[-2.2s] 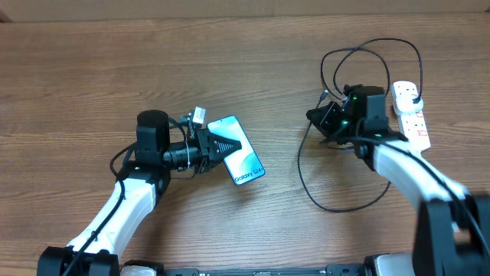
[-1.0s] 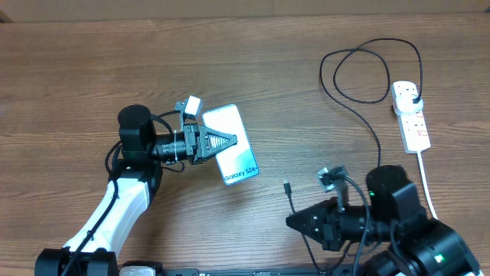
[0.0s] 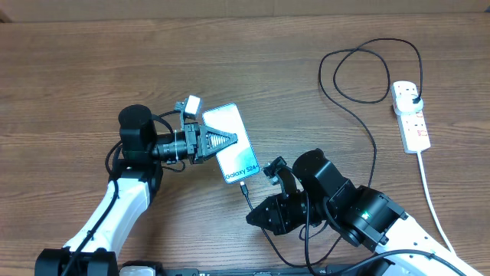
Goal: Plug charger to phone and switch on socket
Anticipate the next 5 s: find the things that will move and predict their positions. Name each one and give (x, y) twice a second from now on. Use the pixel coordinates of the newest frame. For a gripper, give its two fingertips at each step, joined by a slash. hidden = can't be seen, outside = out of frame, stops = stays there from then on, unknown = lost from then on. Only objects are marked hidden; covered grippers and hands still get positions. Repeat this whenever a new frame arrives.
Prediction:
Galaxy phone with blue screen: (230, 143) (224, 131) (234, 136) (235, 136) stops
black charger cable plug: (244, 189) (245, 184) (246, 177) stops
robot's left gripper: (234, 138)/(234, 138) (229, 127)/(229, 127) (239, 133)/(239, 133) (240, 132)/(240, 132) (240, 132)/(240, 132) (244, 134)/(244, 134) stops
robot's right gripper: (249, 220)/(249, 220) (250, 216)/(250, 216) (248, 209)/(248, 209) stops

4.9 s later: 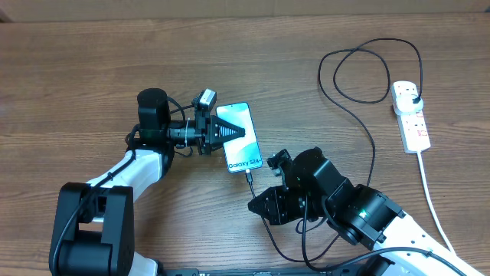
robot's right gripper: (251, 207)/(251, 207) (251, 206)/(251, 206) (251, 206)/(251, 206) (251, 207)/(251, 207) (251, 207)/(251, 207) (251, 205)/(251, 205) (255, 198)/(255, 198) (252, 192)/(252, 192) (248, 192)/(248, 192) (245, 191)/(245, 191) (244, 188)/(244, 188)

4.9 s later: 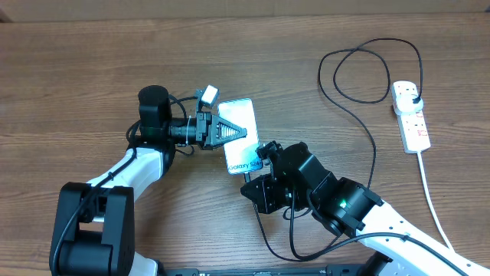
Galaxy phone with blue screen: (240, 136) (241, 136) (242, 137) (243, 136) (242, 135) (241, 136) (241, 137) (248, 139) (252, 149) (251, 161) (245, 156)
black charger cable plug: (247, 177) (248, 177) (249, 179) (249, 178) (250, 178) (248, 178) (248, 178) (255, 180) (258, 188) (256, 197) (248, 191)
robot's left gripper: (246, 134)/(246, 134) (246, 132)/(246, 132) (249, 135)/(249, 135) (249, 134)/(249, 134) (249, 133)/(249, 133) (249, 134)/(249, 134) (248, 135)/(248, 135) (255, 136)/(255, 136) (280, 144)/(280, 144) (247, 155)/(247, 155) (236, 128)/(236, 128)
robot's right gripper: (244, 189)/(244, 189) (244, 187)/(245, 187) (244, 191)/(259, 186) (244, 190)/(260, 184) (245, 192)/(258, 188) (249, 187)/(249, 187) (245, 186)/(245, 186) (233, 198)/(257, 187) (272, 210)/(308, 196) (298, 208)/(334, 201) (295, 203)/(329, 197)

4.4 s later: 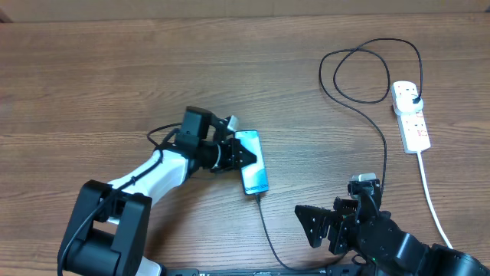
Galaxy phone with blue screen: (252, 162) (246, 157) (241, 152) (235, 146) stops
black charger cable plug: (257, 198) (250, 192) (242, 187) (235, 181) (235, 181) (236, 180) stops
robot's left gripper: (253, 158)/(254, 158) (235, 131)/(235, 131) (239, 146)/(239, 146) (239, 145)/(240, 145) (240, 146)/(242, 146) (240, 145)/(242, 144) (236, 146)/(241, 144) (233, 146)/(243, 143) (227, 144)/(243, 140) (225, 143)/(242, 139) (218, 141)/(247, 135)

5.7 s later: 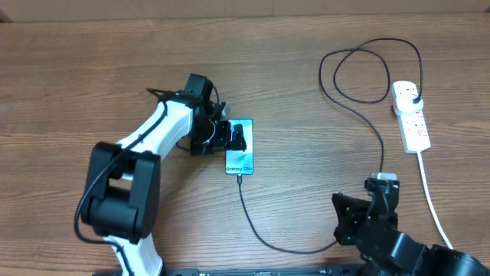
robot's left gripper: (215, 151)/(245, 147) (201, 137)/(237, 140) (172, 165)/(212, 166) (145, 182)/(188, 181) (142, 183)/(185, 180) (118, 196)/(162, 191) (105, 211)/(150, 207) (111, 239)/(154, 230) (114, 260)/(157, 249) stops
robot's right gripper: (337, 198)/(337, 198) (353, 189)/(353, 189) (389, 164)/(389, 164) (424, 116)/(424, 116) (431, 106)/(431, 106) (443, 110)/(443, 110) (433, 111)/(433, 111) (427, 110)/(427, 110) (423, 114)/(423, 114) (422, 113)/(422, 113) (419, 115)/(419, 115)

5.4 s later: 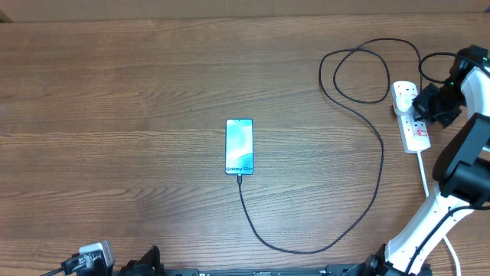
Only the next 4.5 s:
robot's left gripper: (114, 260)/(157, 249) (112, 271)/(154, 261) (111, 272)/(153, 260) (109, 274)/(150, 257) (111, 269)/(150, 251) (86, 216)/(118, 197) (109, 175)/(136, 157) (113, 169)/(141, 154) (115, 170)/(148, 157) (115, 169)/(149, 157)
robot's right gripper: (417, 119)/(417, 119) (433, 114)/(433, 114) outside outside (452, 120)/(457, 116) (486, 234)/outside outside outside outside outside

